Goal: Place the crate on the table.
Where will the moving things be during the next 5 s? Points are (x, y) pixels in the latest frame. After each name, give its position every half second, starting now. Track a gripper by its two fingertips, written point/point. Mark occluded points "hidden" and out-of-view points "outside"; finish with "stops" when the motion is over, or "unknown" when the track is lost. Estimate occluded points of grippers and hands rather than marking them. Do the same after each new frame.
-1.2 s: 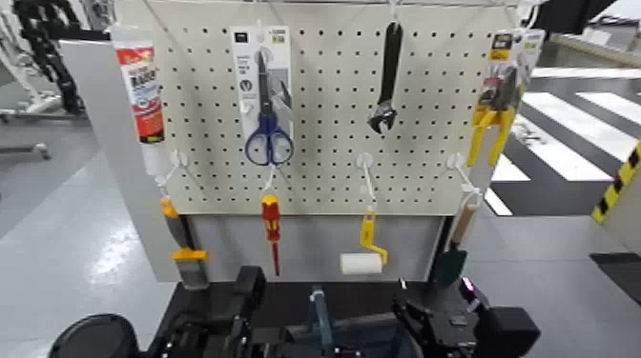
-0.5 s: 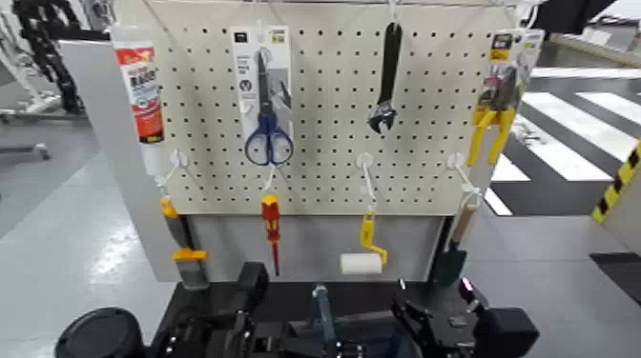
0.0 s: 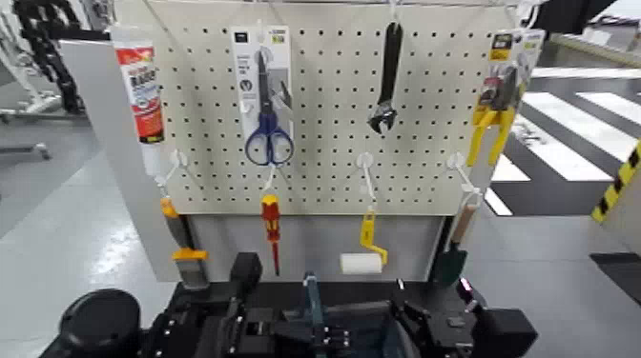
blue crate with handle: (330, 345) (326, 338) stops
robot's left gripper: (350, 344)/(350, 342) (344, 330)/(344, 329) (344, 322)/(343, 321) (345, 318)/(344, 317) (347, 321)/(346, 320) (346, 320)/(343, 309) (340, 316)/(334, 293) (326, 307)/(330, 289) (282, 281)/(307, 274) (235, 269)/(276, 267) (179, 271)/(233, 269)

